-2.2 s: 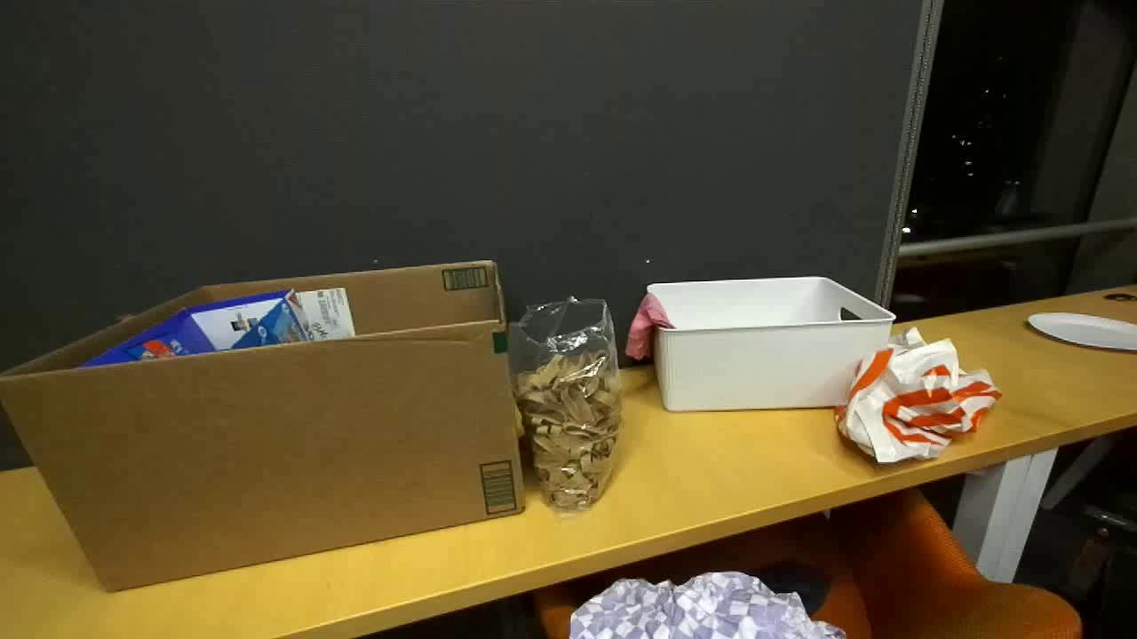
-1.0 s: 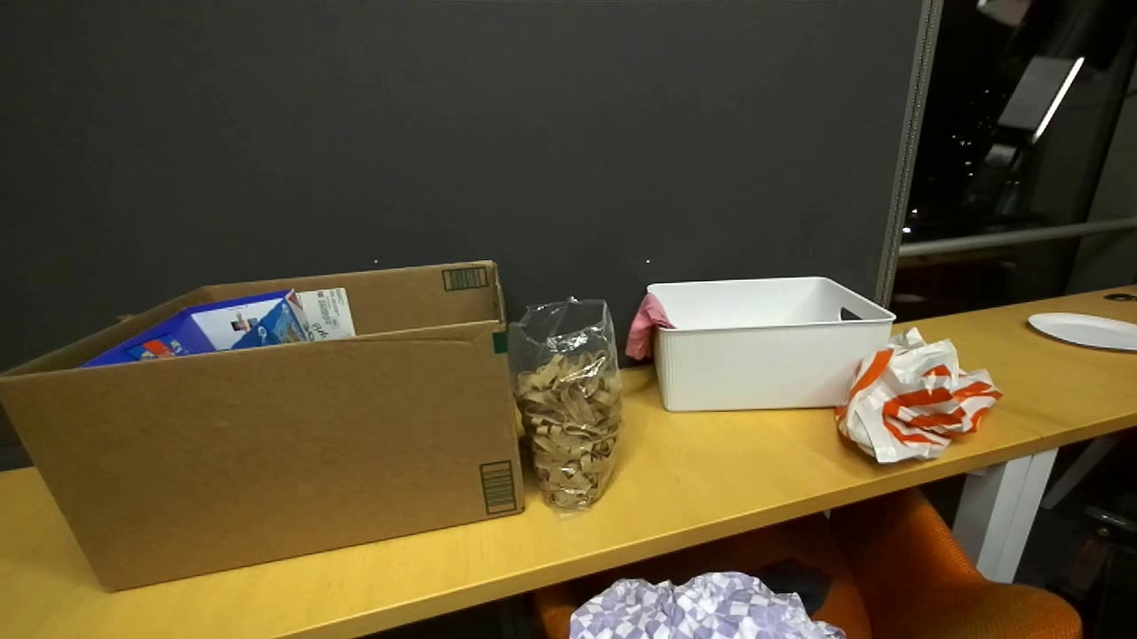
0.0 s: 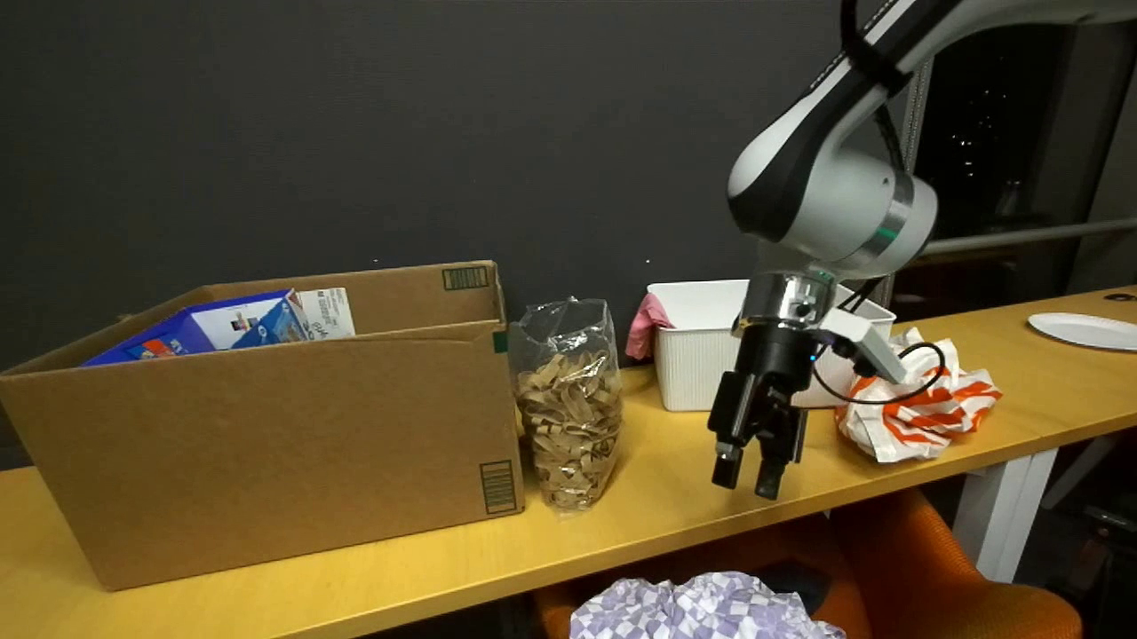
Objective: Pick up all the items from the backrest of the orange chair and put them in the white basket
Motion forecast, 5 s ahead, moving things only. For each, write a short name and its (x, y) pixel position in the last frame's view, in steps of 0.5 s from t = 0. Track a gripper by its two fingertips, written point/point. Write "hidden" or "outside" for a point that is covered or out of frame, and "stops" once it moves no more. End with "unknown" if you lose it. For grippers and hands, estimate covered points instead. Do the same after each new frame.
purple checkered garment: (702, 621) (702, 621) (702, 621) (698, 617) (694, 597) (710, 510) (767, 406) (834, 300) (820, 244) (771, 279) (772, 333)
gripper: (767, 498)/(729, 488) (747, 563)/(695, 553) outside (727, 635)/(709, 637) (687, 568)/(683, 568) (683, 405)/(679, 404) (781, 255)/(778, 254) (849, 183)/(847, 183) (819, 133)/(817, 134) (753, 194)/(752, 195) (756, 277)/(752, 283)

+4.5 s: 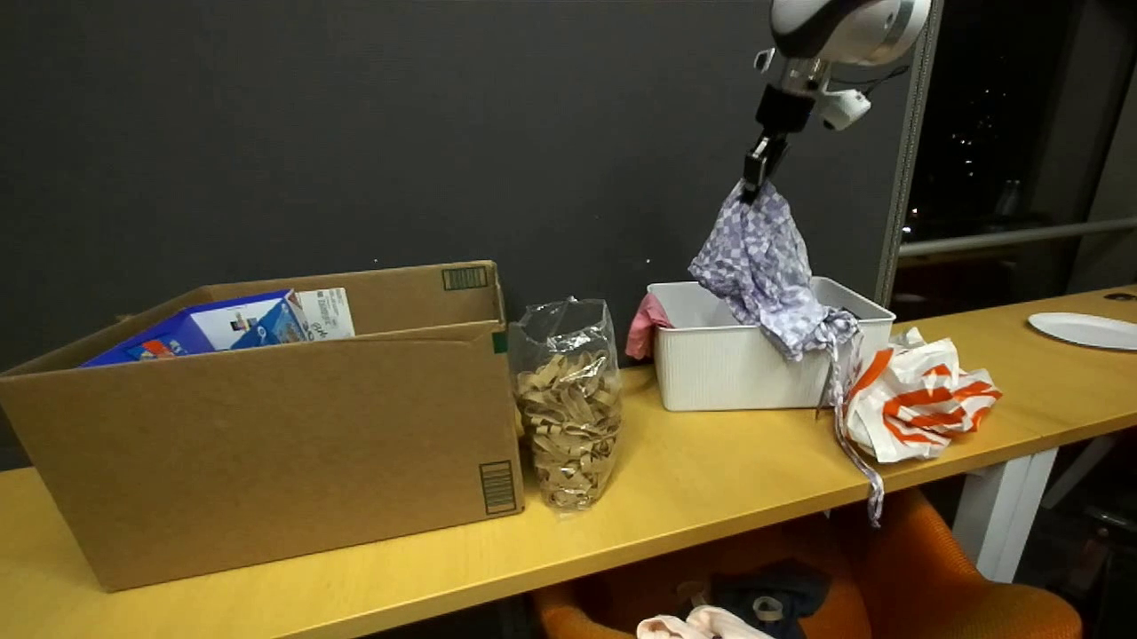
purple checkered garment: (767, 282) (772, 337) (773, 348) (773, 355) stops
light peach garment: (704, 632) (704, 632) (704, 632) (704, 632) (704, 632) (704, 632) (704, 632) (704, 632) (703, 632) (702, 628) (700, 573)
gripper: (751, 201)/(749, 201) (758, 278)/(754, 284) (802, 230)/(788, 245) (857, 236)/(843, 239) (823, 331)/(806, 335) (792, 504)/(760, 531) (807, 589)/(771, 628) (776, 628)/outside outside outside (699, 495)/(693, 501)

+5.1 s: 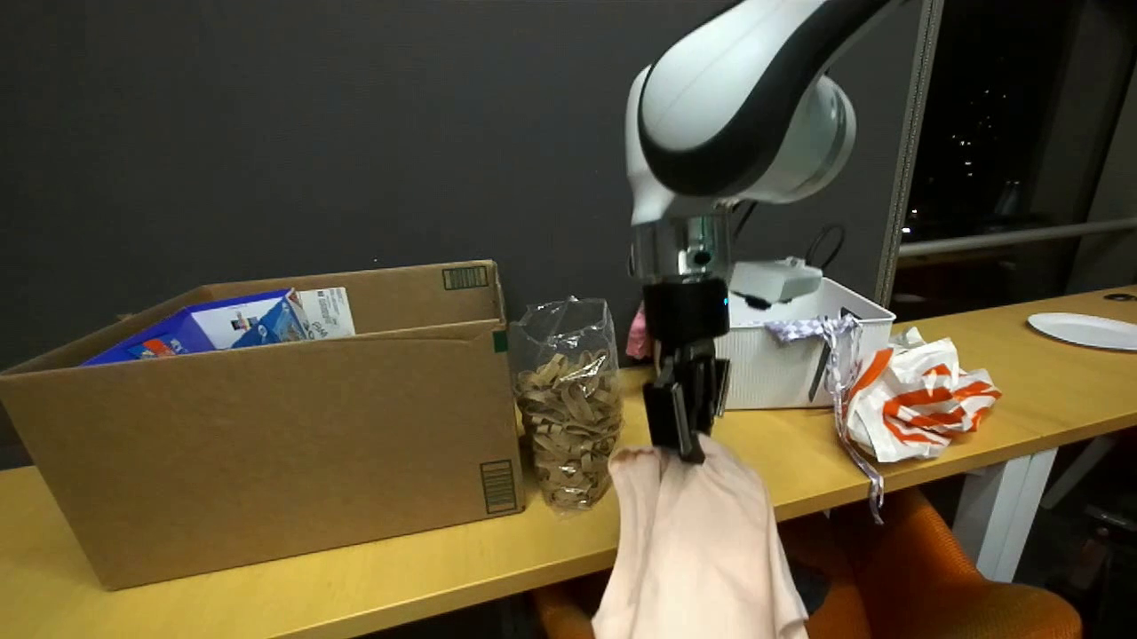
light peach garment: (700, 561) (764, 392) (796, 340) (805, 297) (801, 249) (793, 275) (757, 308) (732, 330) stops
gripper: (700, 466)/(695, 471) (768, 299)/(762, 301) (815, 272)/(809, 273) (821, 217)/(815, 219) (812, 171)/(807, 174) (798, 214)/(793, 217) (758, 262)/(741, 276) (705, 287)/(681, 312) (693, 312)/(673, 340) (675, 303)/(659, 337) (665, 316)/(656, 342)

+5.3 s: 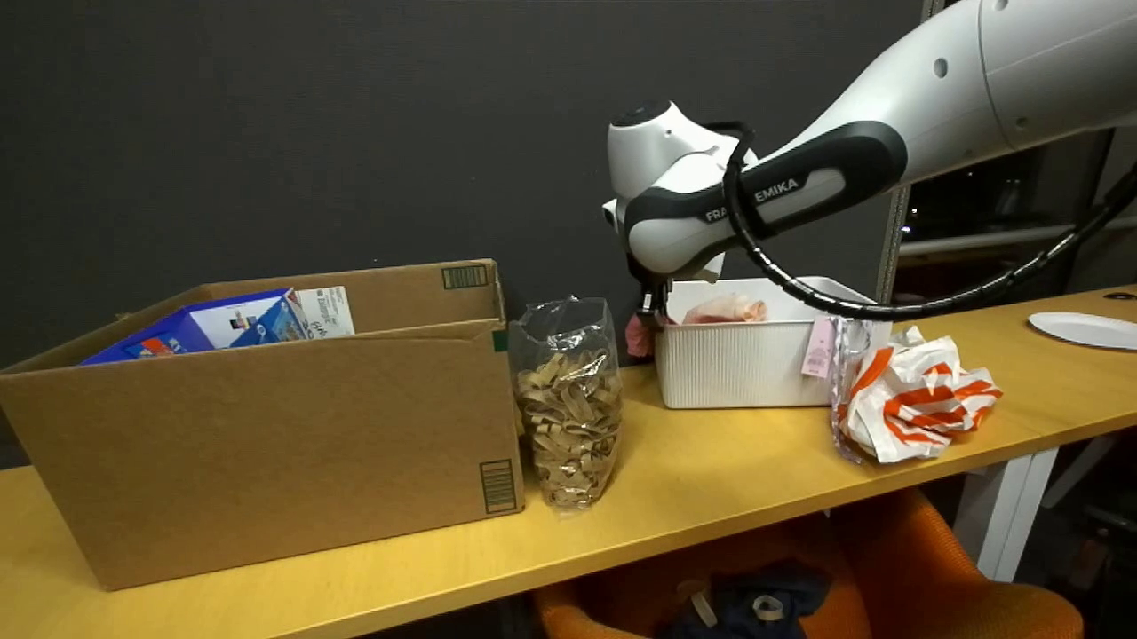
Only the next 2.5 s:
dark pink garment: (663, 339) (664, 336) (670, 315) (692, 272) (721, 294) (750, 316)
gripper: (661, 317)/(658, 329) (657, 315)/(656, 317) (665, 272)/(665, 273) (710, 176)/(710, 178) (778, 209)/(777, 210) (783, 313)/(779, 320)

